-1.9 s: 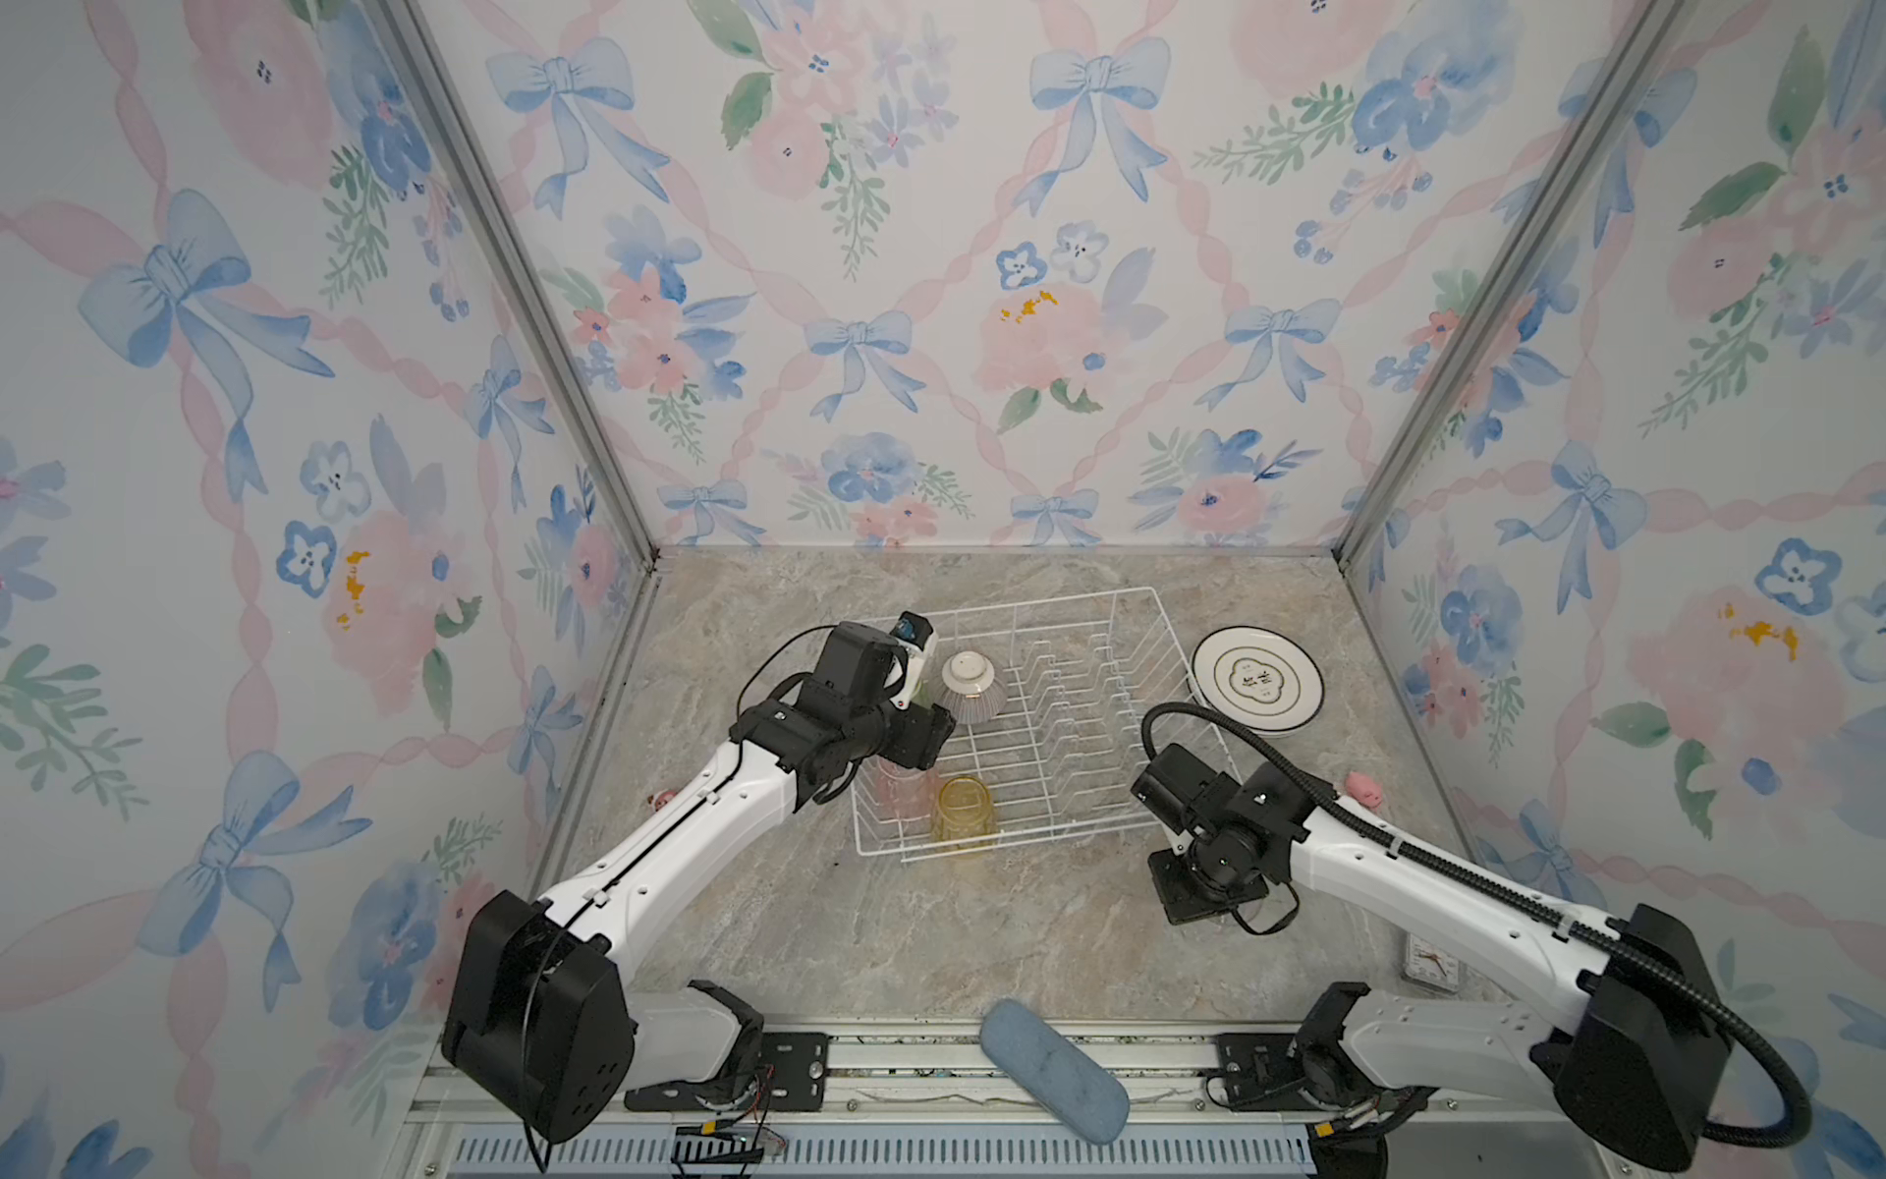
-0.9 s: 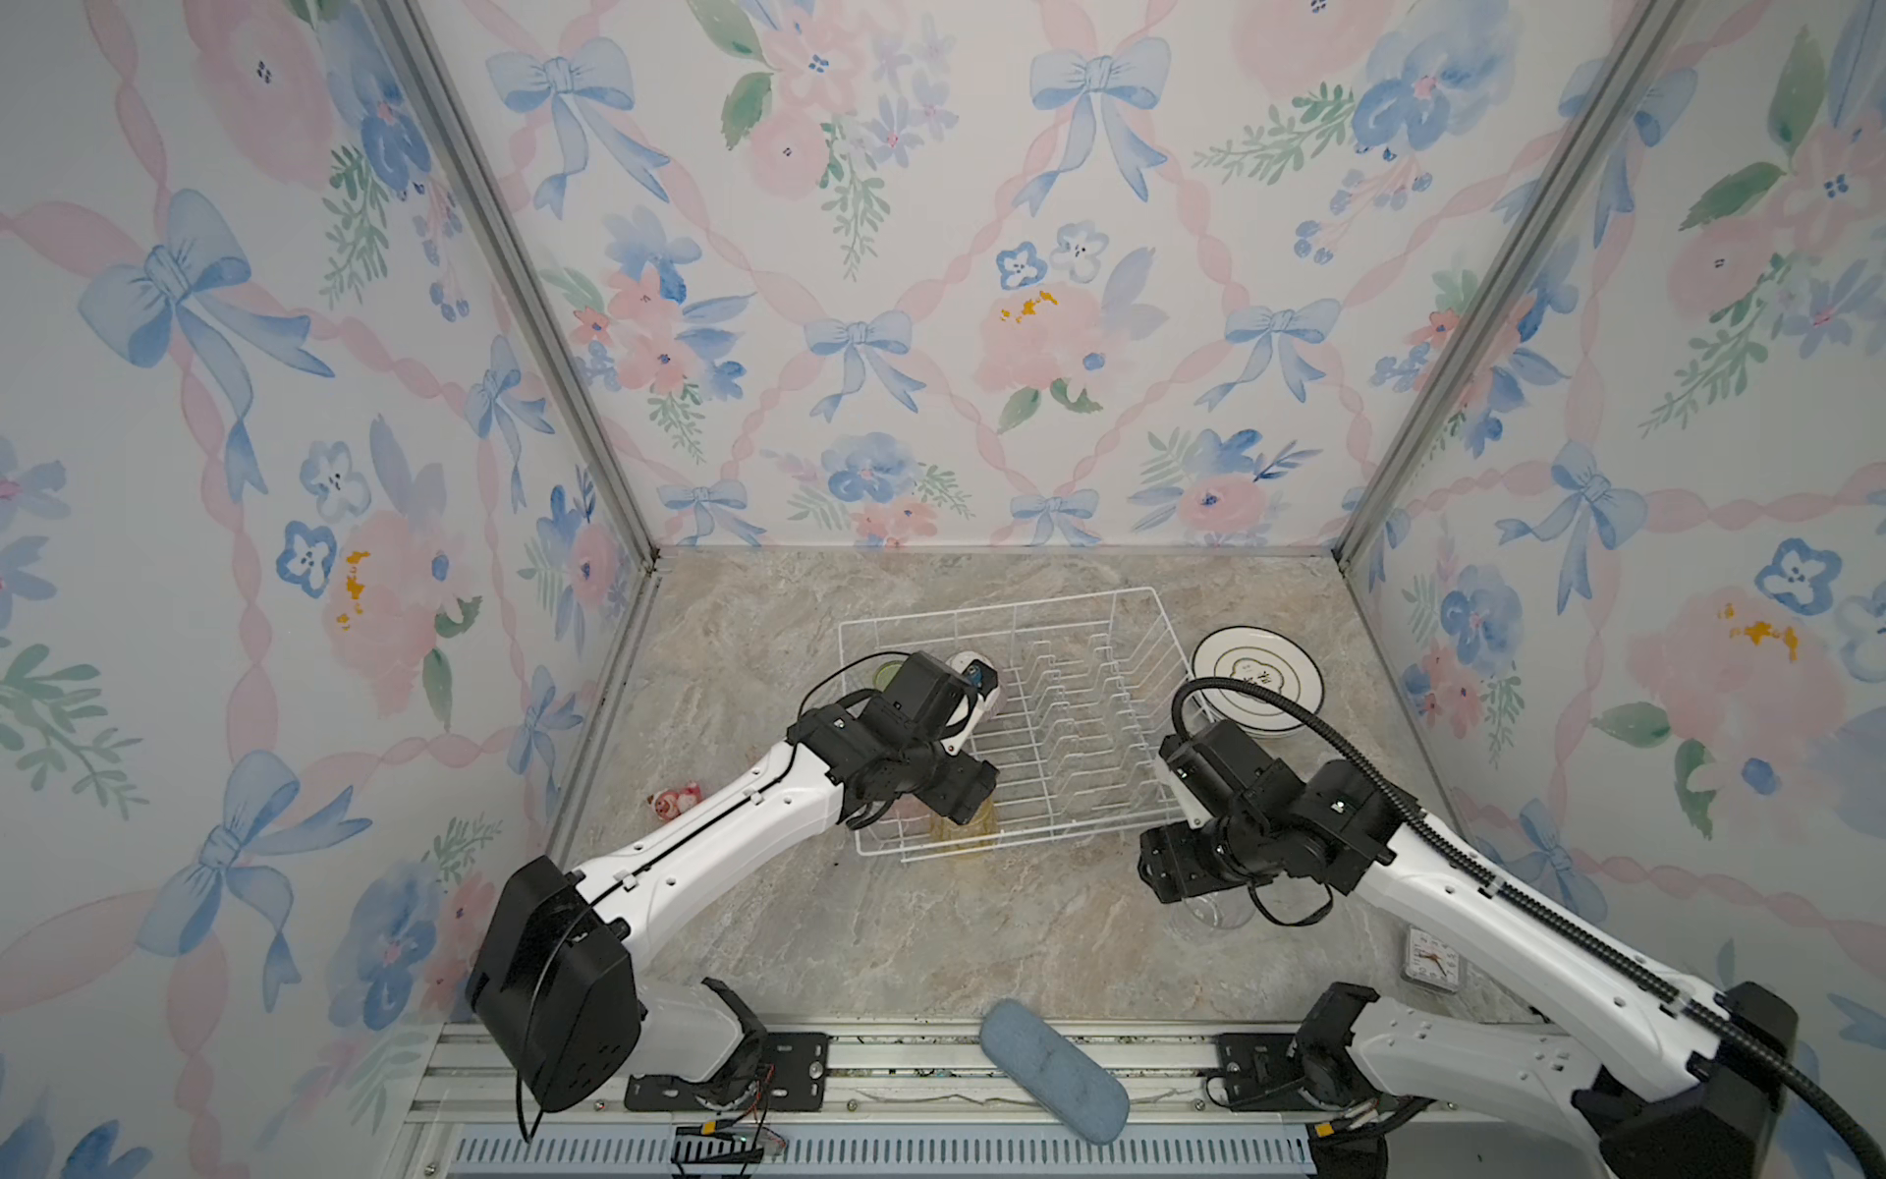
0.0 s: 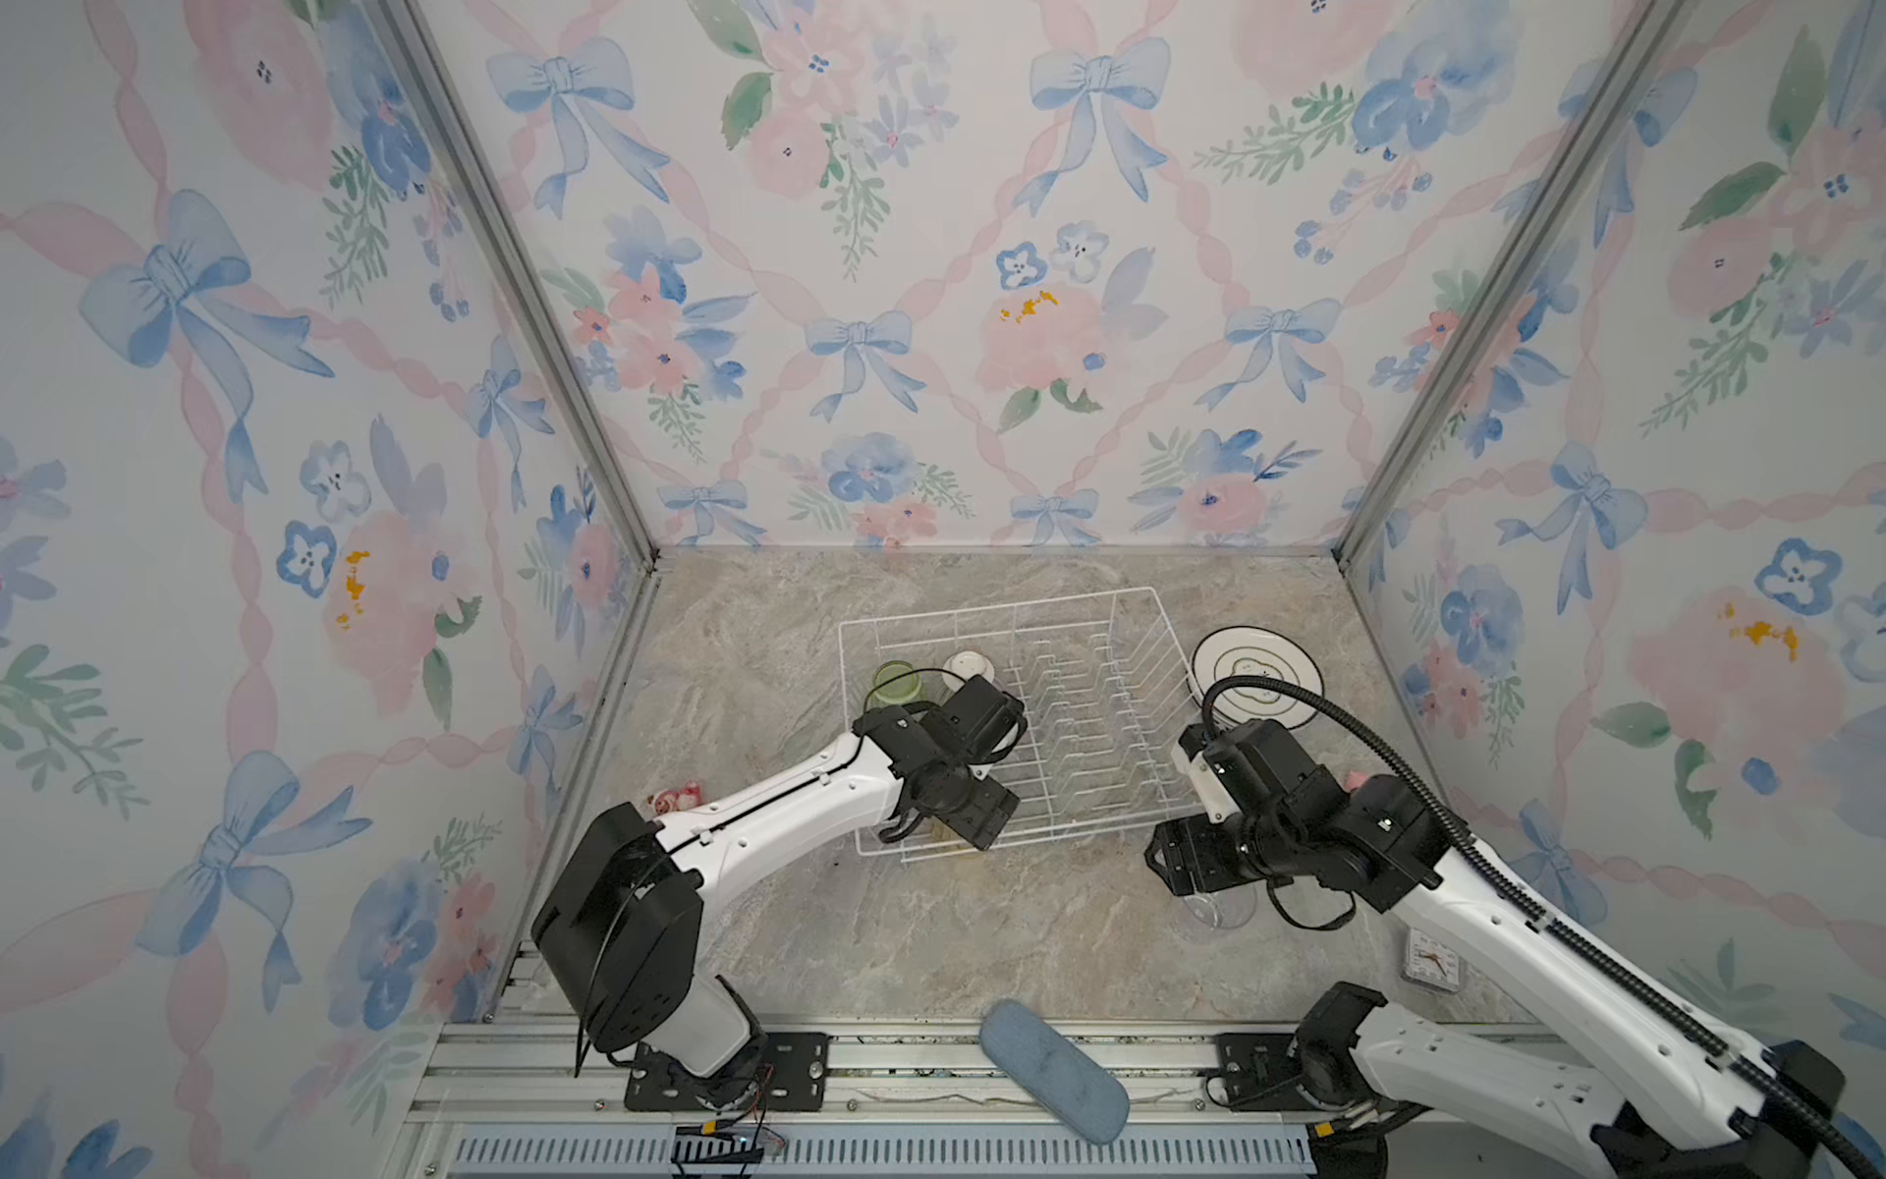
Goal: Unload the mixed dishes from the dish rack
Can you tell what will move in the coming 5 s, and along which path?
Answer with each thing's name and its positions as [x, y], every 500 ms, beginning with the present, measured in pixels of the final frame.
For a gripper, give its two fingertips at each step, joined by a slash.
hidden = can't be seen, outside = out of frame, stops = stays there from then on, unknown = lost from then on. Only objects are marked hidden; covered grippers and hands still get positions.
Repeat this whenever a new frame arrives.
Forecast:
yellow translucent cup: [961, 808] [961, 808] [959, 808] [961, 803] [983, 768] [1003, 748] [1020, 733] [1027, 725] [1031, 719] [1034, 722] [1046, 728]
robot's left gripper: [941, 782]/[997, 822] [942, 781]/[997, 819] [947, 794]/[984, 818] [944, 782]/[981, 802] [963, 730]/[997, 747] [985, 700]/[1014, 715] [1006, 705]/[1026, 717] [1014, 696]/[1030, 706] [1017, 695]/[1030, 706] [1012, 699]/[1026, 710] [962, 665]/[1000, 687]
robot's right gripper: [1149, 858]/[1211, 844] [1152, 857]/[1214, 844] [1147, 856]/[1208, 844] [1115, 835]/[1169, 825] [1066, 809]/[1098, 801] [1051, 777]/[1068, 779] [1052, 752]/[1063, 751] [1042, 732]/[1047, 731] stops

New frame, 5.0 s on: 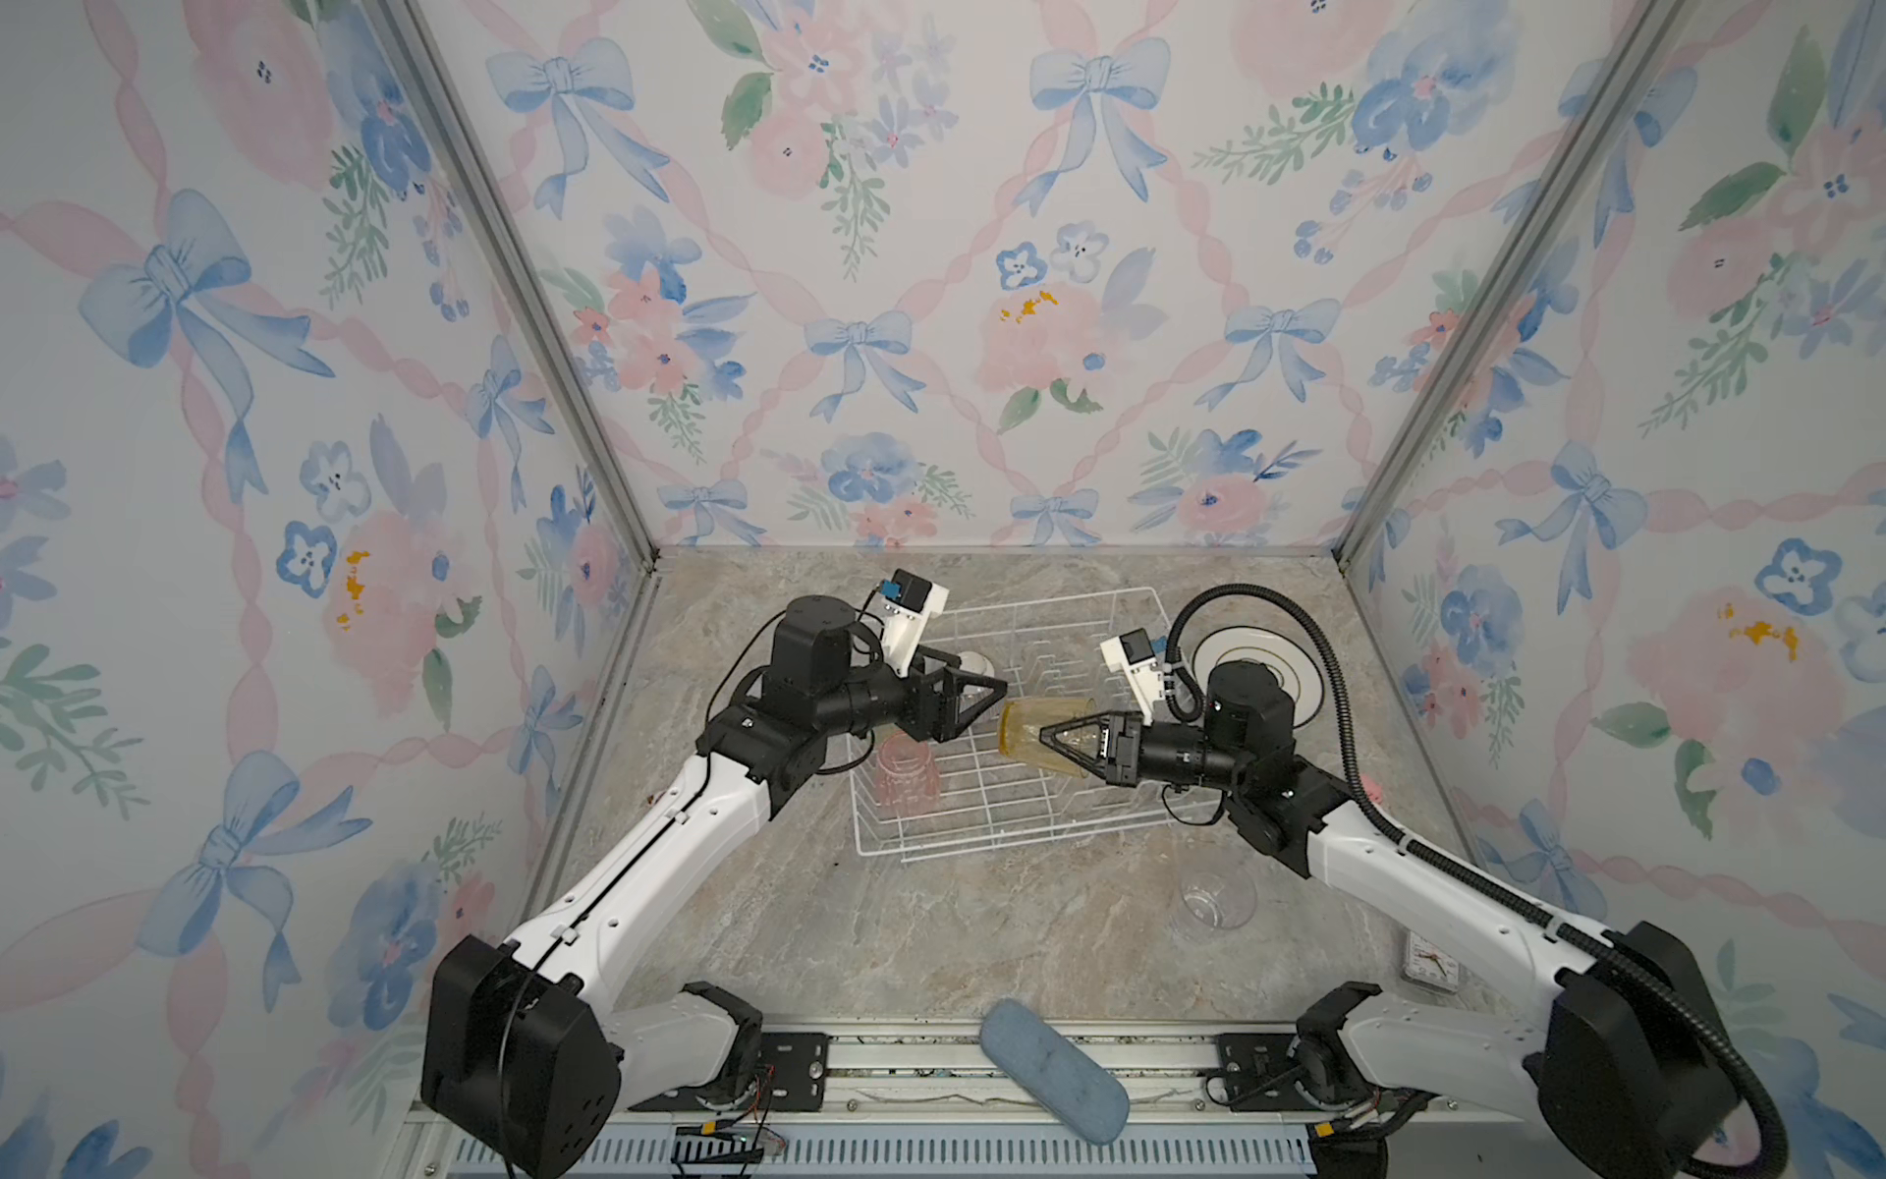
yellow translucent cup: [1046, 728] [1083, 775] hidden hidden hidden [1129, 899] stops
robot's left gripper: [962, 666]/[1000, 687] [917, 670]/[975, 691] [909, 686]/[968, 708] [900, 699]/[960, 721] [902, 710]/[962, 733] [888, 732]/[948, 753] [879, 740]/[941, 763] [872, 732]/[937, 754] [873, 745]/[935, 764] [884, 754]/[934, 770] [890, 756]/[934, 768]
robot's right gripper: [1040, 735]/[1042, 735] [1067, 777]/[1070, 775] [1105, 880]/[1108, 877] [1101, 913]/[1105, 910] [1100, 926]/[1103, 923] [1100, 930]/[1103, 927] [1085, 940]/[1114, 913] [1088, 917]/[1131, 879] [1092, 877]/[1139, 844] [1092, 869]/[1139, 839] [1074, 843]/[1118, 822]

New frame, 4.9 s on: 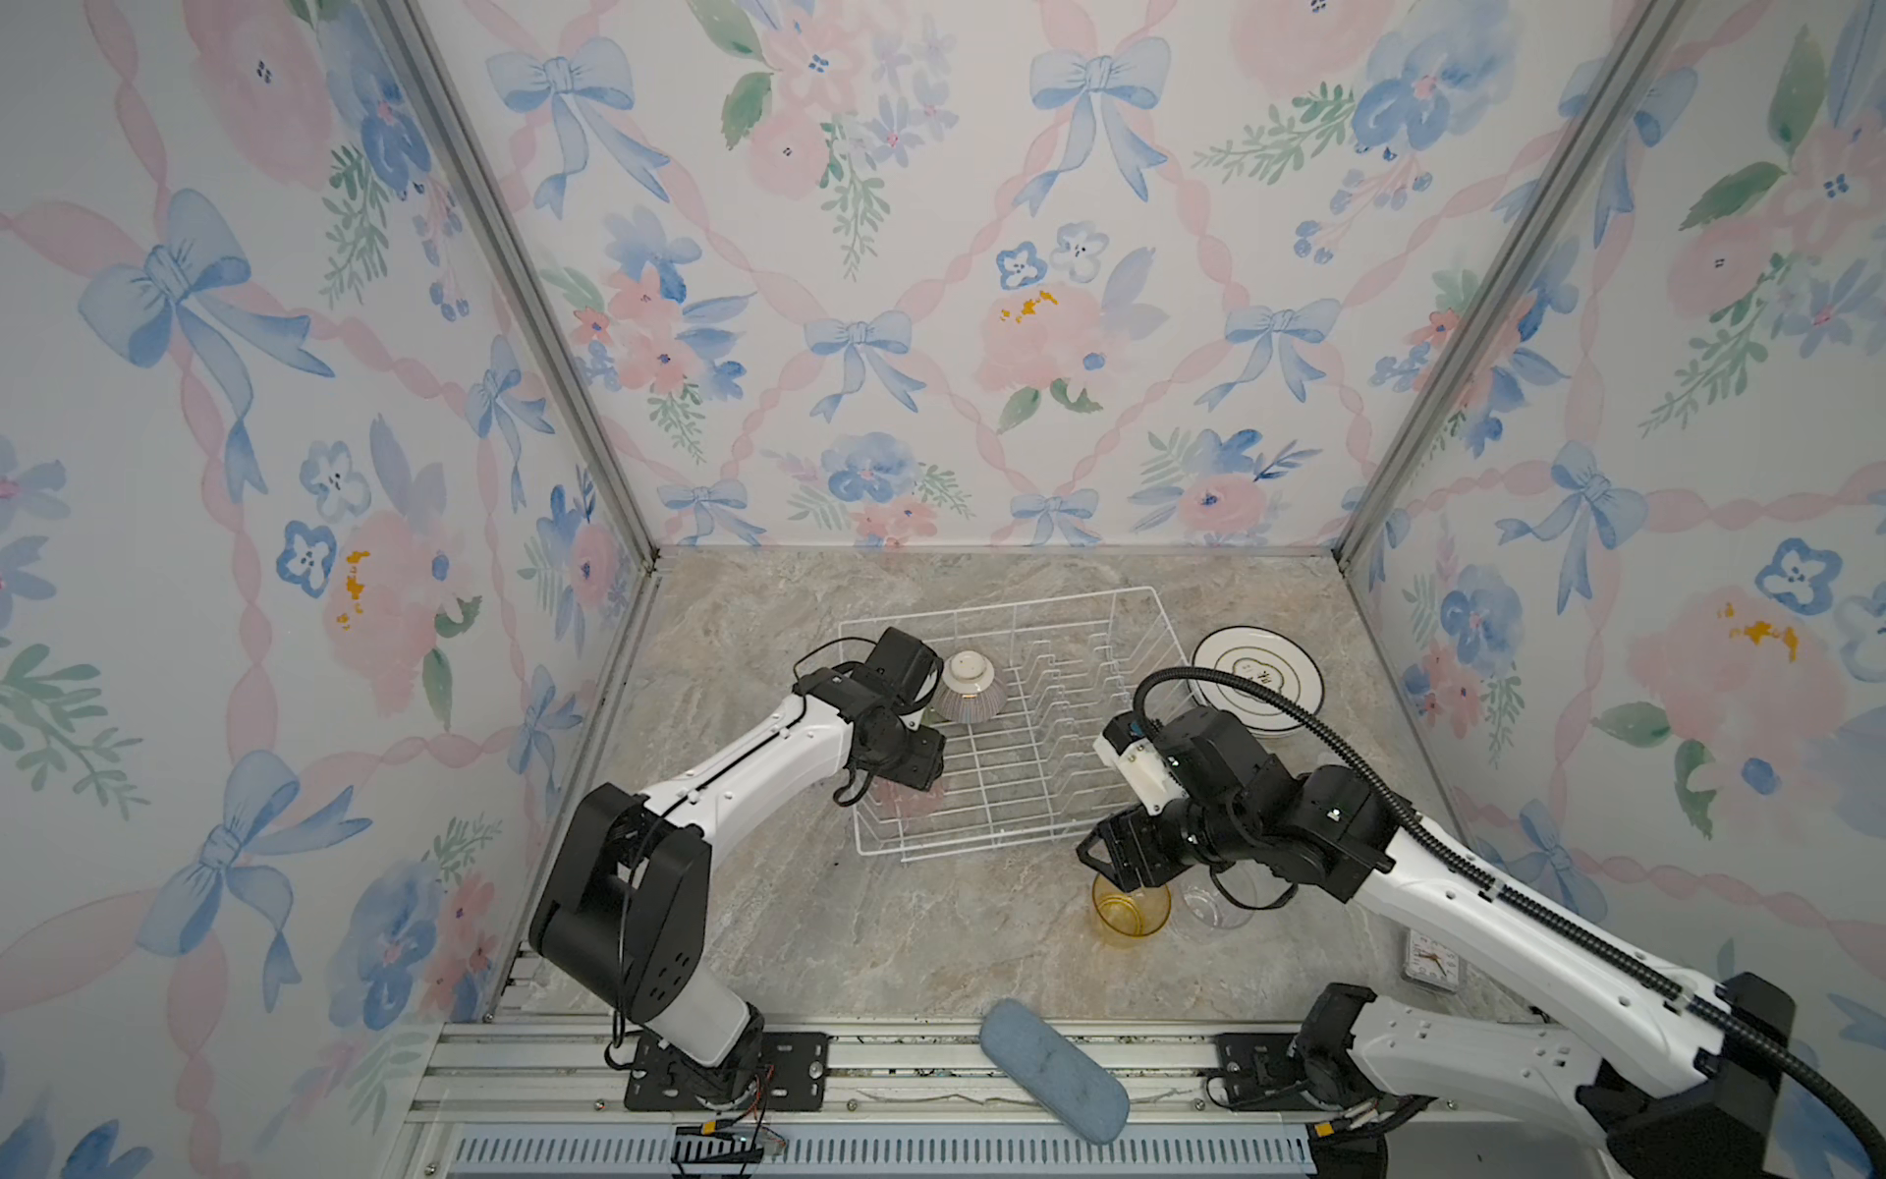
pink translucent cup: [914, 787] [949, 756] [985, 724] [1013, 702] [1021, 703] [1023, 700] [1024, 699] [1028, 703] [1024, 794] [1020, 884] hidden
robot's left gripper: [887, 757]/[931, 770] [909, 717]/[952, 727] [961, 681]/[997, 691] [991, 680]/[1018, 691] [1002, 686]/[1025, 695] [1005, 680]/[1024, 689] [1003, 680]/[1025, 689] [963, 666]/[995, 673] [893, 691]/[944, 695] [874, 702]/[930, 705] [872, 698]/[928, 703]
robot's right gripper: [1081, 853]/[1126, 829] [1033, 801]/[1061, 788] [1030, 770]/[1042, 766] [1042, 742]/[1051, 738] [1043, 722]/[1049, 717] [1035, 709]/[1034, 707] [1035, 708]/[1035, 707] [1030, 712]/[1030, 711] [1003, 830]/[1005, 826] [1025, 918]/[1027, 914] [1030, 936]/[1032, 933]

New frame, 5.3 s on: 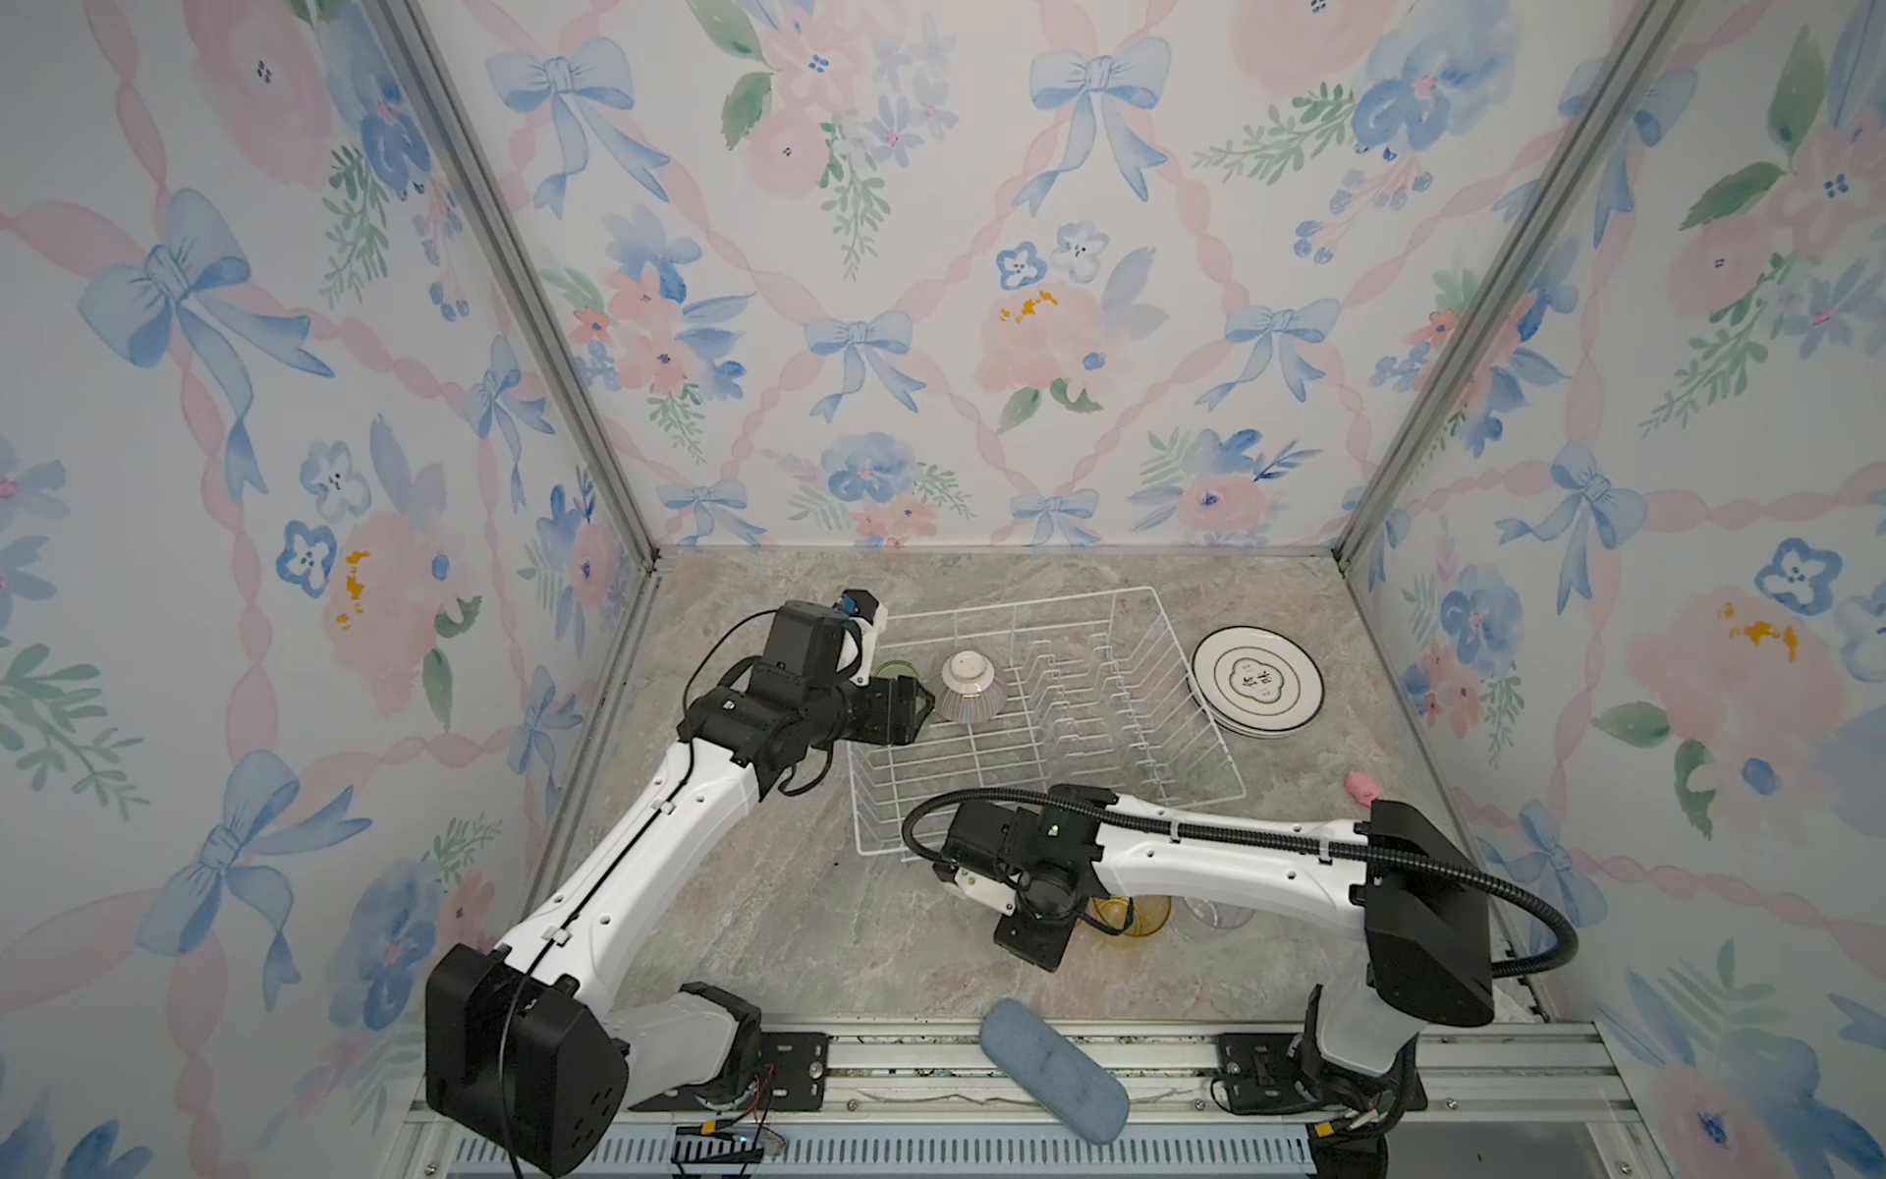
green translucent cup: [899, 699] [899, 699] [899, 699] [899, 699] [899, 699] [900, 702] [902, 711] [905, 713] [925, 704] [963, 686] [988, 682]
robot's left gripper: [872, 697]/[928, 703] [871, 697]/[929, 703] [868, 699]/[927, 706] [862, 702]/[923, 710] [863, 688]/[922, 698] [873, 684]/[927, 696] [875, 686]/[925, 696] [879, 687]/[920, 696] [890, 674]/[931, 683] [927, 658]/[964, 665] [962, 666]/[991, 673]
robot's right gripper: [1031, 941]/[1032, 937] [1031, 943]/[1033, 939] [1023, 954]/[1038, 917] [1024, 902]/[1051, 849] [1051, 864]/[1085, 821] [1058, 856]/[1093, 816] [1059, 847]/[1094, 811] [1051, 838]/[1087, 805] [1023, 792]/[1052, 771] [1011, 764]/[1024, 756] [1016, 724]/[1019, 721]

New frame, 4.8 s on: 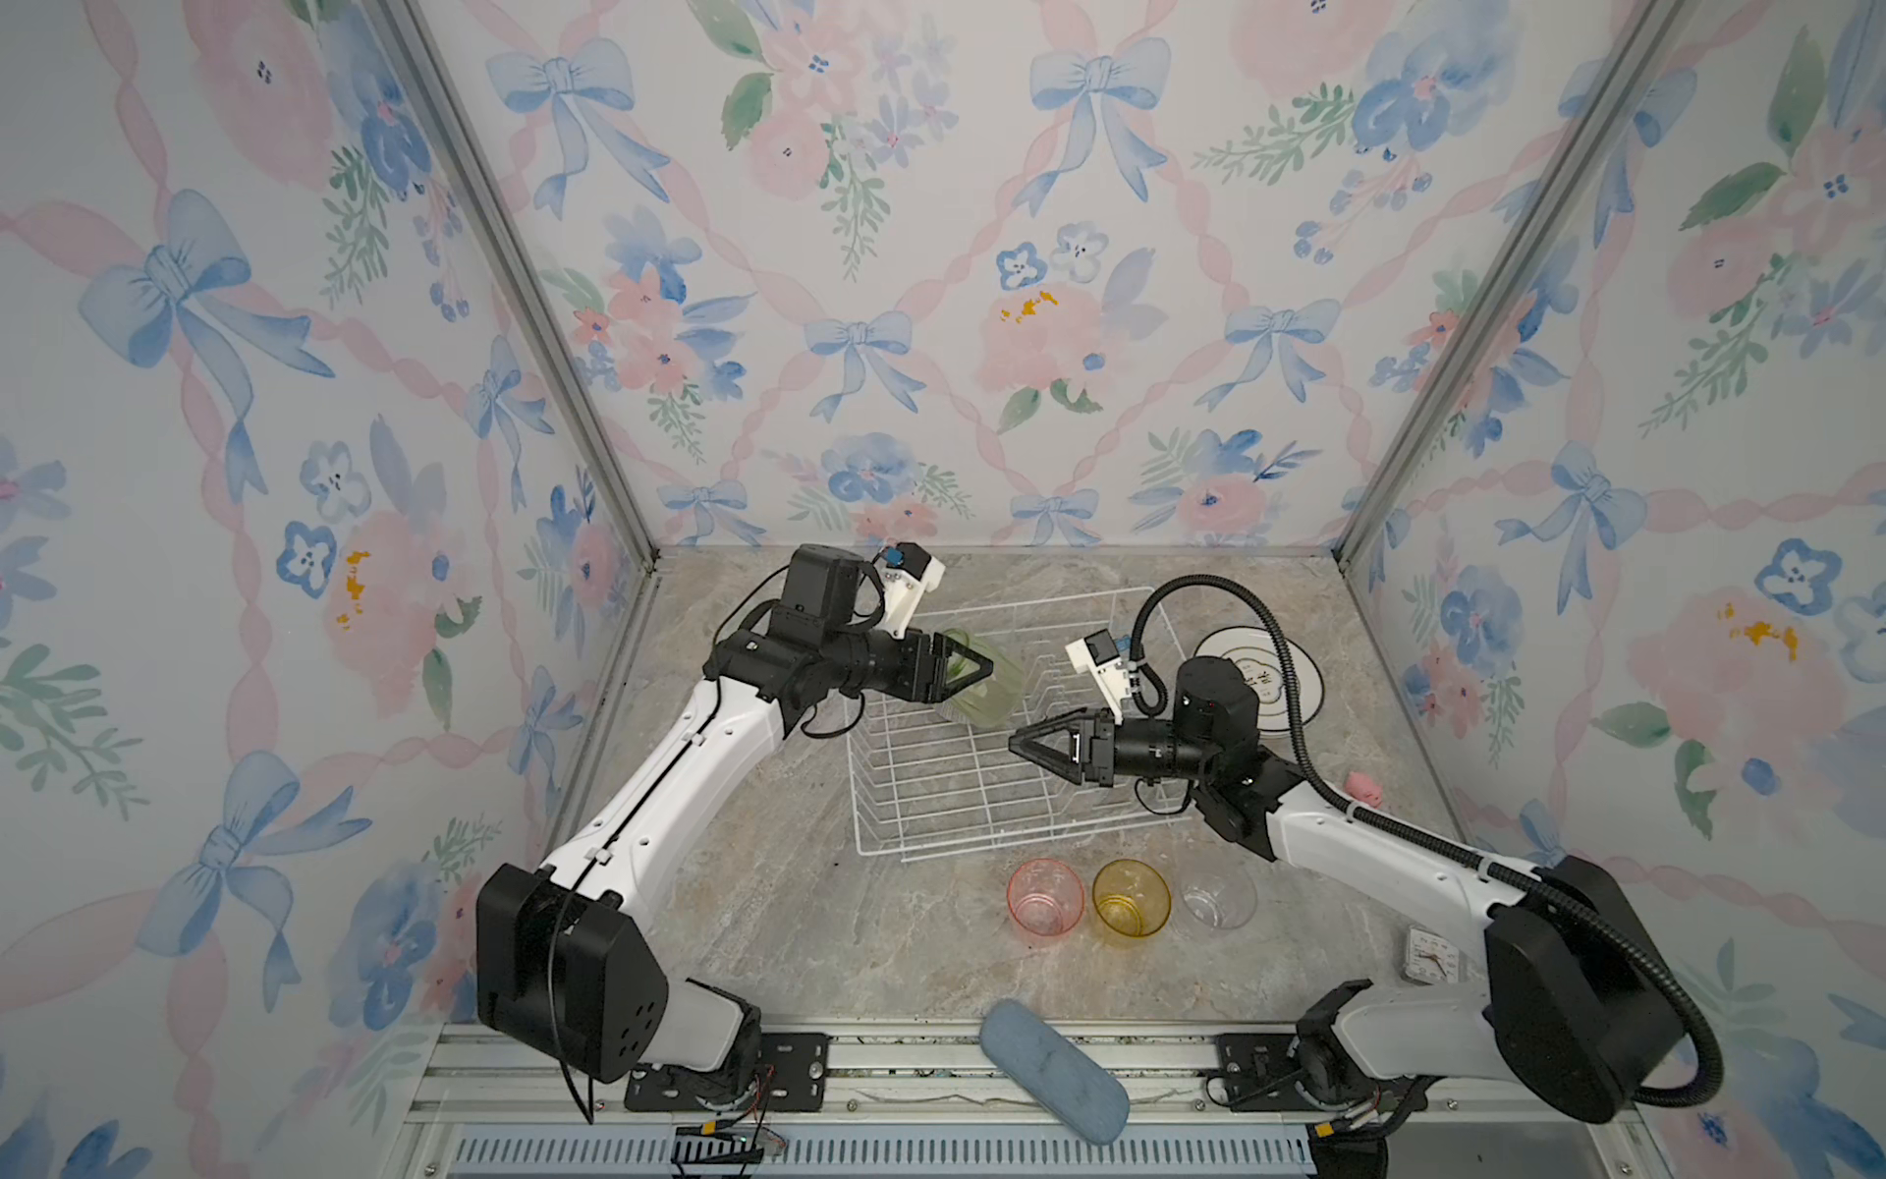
green translucent cup: [981, 681] [996, 684] [998, 684] [999, 684] [1001, 694] [979, 757] [943, 864] hidden hidden hidden hidden
robot's left gripper: [949, 659]/[982, 666] [969, 670]/[995, 676] [980, 672]/[999, 676] [979, 668]/[996, 670] [963, 675]/[991, 679] [908, 669]/[951, 673] [836, 683]/[893, 679] stops
robot's right gripper: [1011, 742]/[1018, 735] [1017, 711]/[1017, 707] [1017, 696]/[1016, 694] [1014, 688]/[1013, 687] [1009, 694]/[1009, 694] [999, 714]/[1000, 713] [962, 890]/[963, 885] [963, 947]/[963, 942] stops

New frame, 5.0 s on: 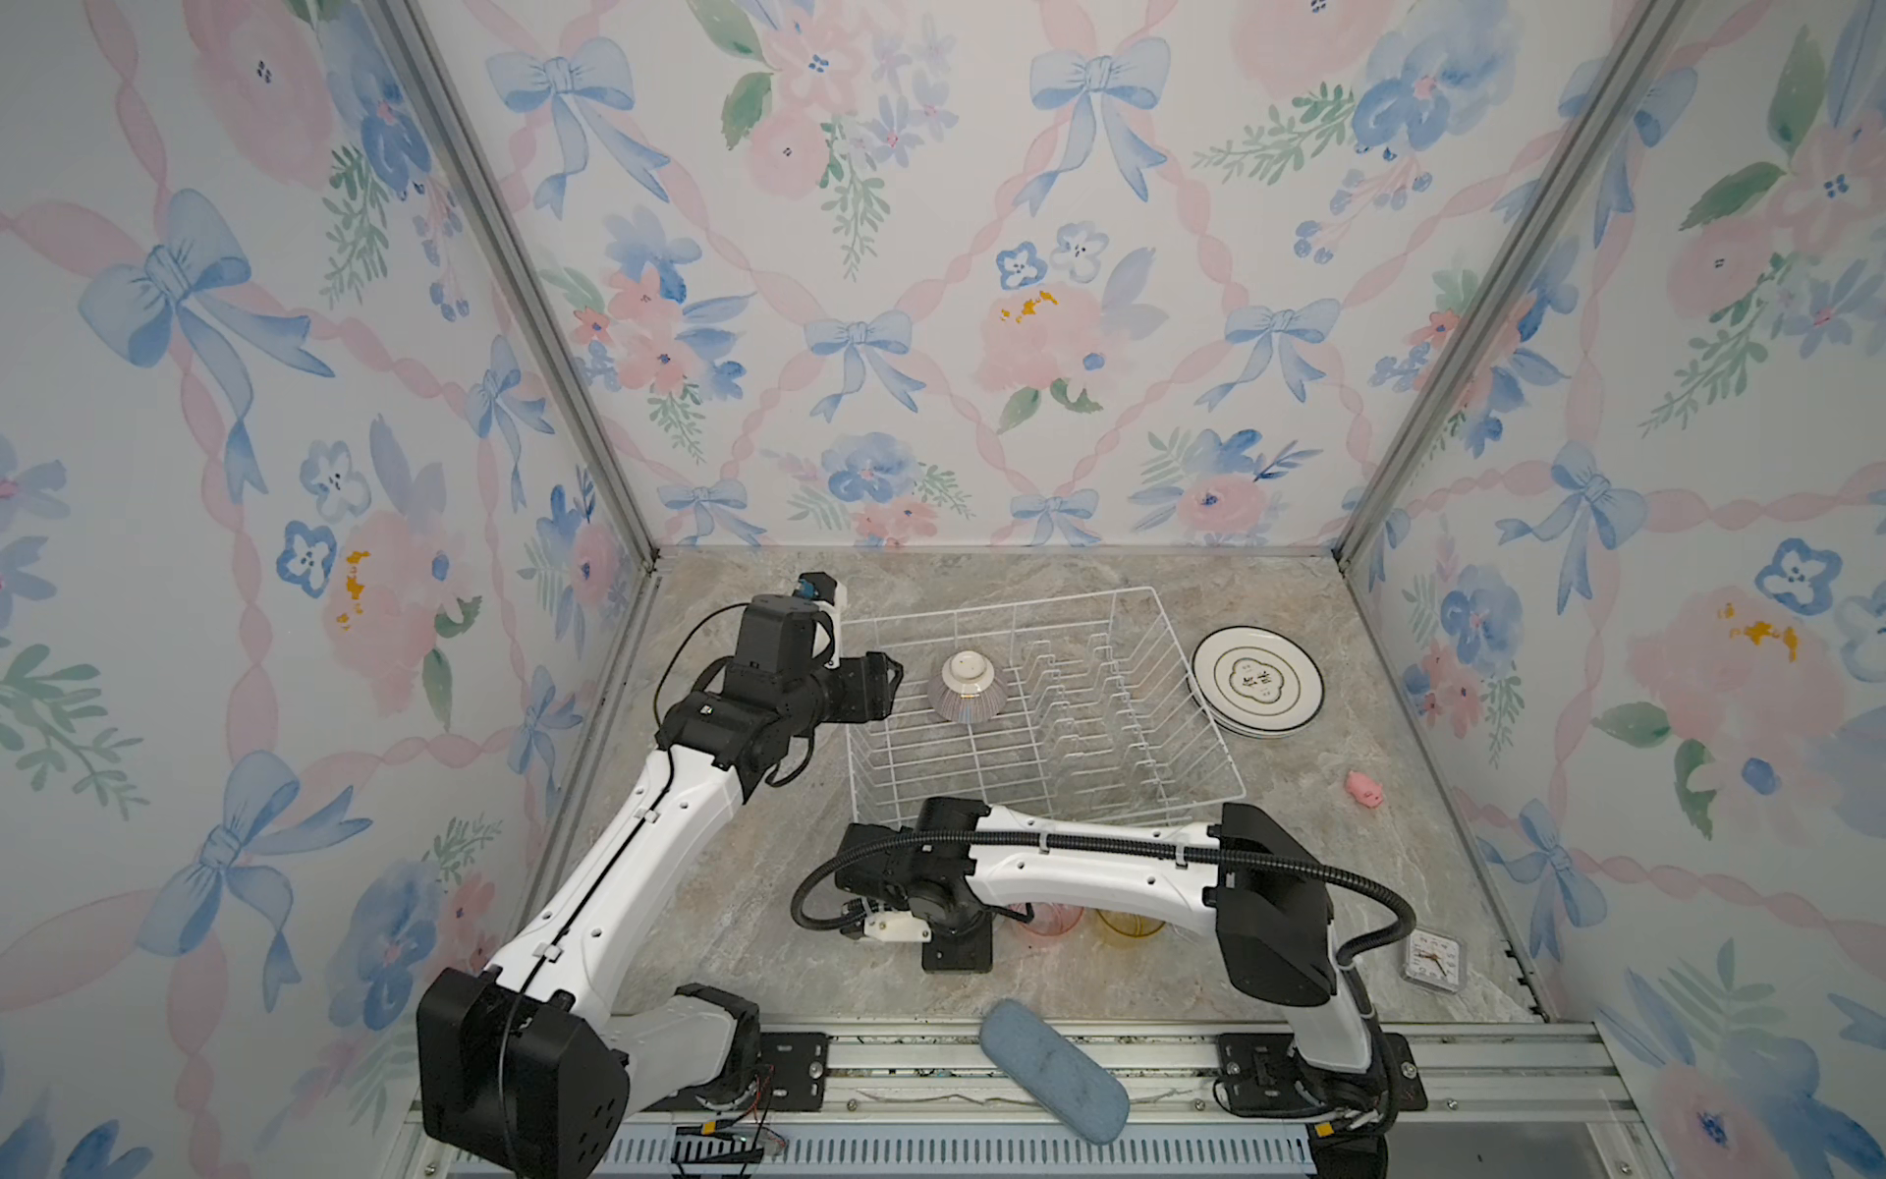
robot's left gripper: [839, 674]/[896, 672] [842, 675]/[899, 674] [844, 677]/[902, 676] [861, 689]/[917, 692] [917, 669]/[968, 679] [939, 664]/[986, 675] stops
robot's right gripper: [963, 943]/[963, 938] [965, 951]/[965, 915] [965, 947]/[966, 904] [997, 841]/[1016, 786] [1089, 756]/[1131, 719] [1108, 737]/[1152, 708] stops

